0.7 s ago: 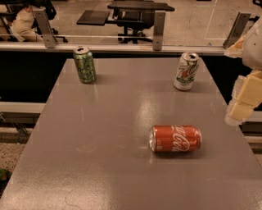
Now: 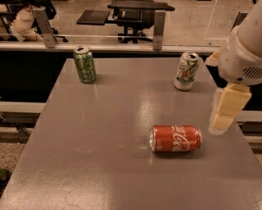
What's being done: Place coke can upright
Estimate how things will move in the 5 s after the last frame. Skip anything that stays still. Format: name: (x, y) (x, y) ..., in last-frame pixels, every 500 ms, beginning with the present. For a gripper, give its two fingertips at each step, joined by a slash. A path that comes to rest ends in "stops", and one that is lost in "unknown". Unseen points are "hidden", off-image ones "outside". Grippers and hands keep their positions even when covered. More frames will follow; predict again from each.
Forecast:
red Coca-Cola can: (176, 139) (176, 139) (176, 139) (175, 138) (175, 135) (174, 131) (167, 116) (156, 98) (147, 97) (140, 101) (137, 98)
robot gripper: (216, 132)/(206, 63) (205, 144)/(193, 77) (195, 157)/(179, 90) (187, 162)/(170, 102) (184, 155)/(170, 108) (180, 148)/(171, 114) (175, 131)/(163, 101) (168, 112)/(151, 82) (159, 107)/(138, 81) (152, 107)/(129, 86) (149, 100)/(126, 84)

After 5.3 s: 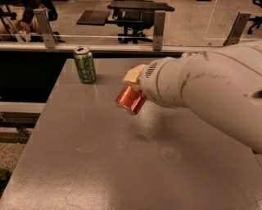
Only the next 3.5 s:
red Coca-Cola can: (136, 94) (133, 91) (130, 88) (125, 86) (117, 87) (122, 89) (126, 92) (129, 94)
robot gripper: (148, 94)/(124, 80) (144, 89)/(121, 81) (141, 85)/(117, 81) (137, 81)/(112, 82) (131, 80)/(103, 86) (136, 80)/(109, 89) (140, 82)/(113, 93) (142, 84)/(115, 95)

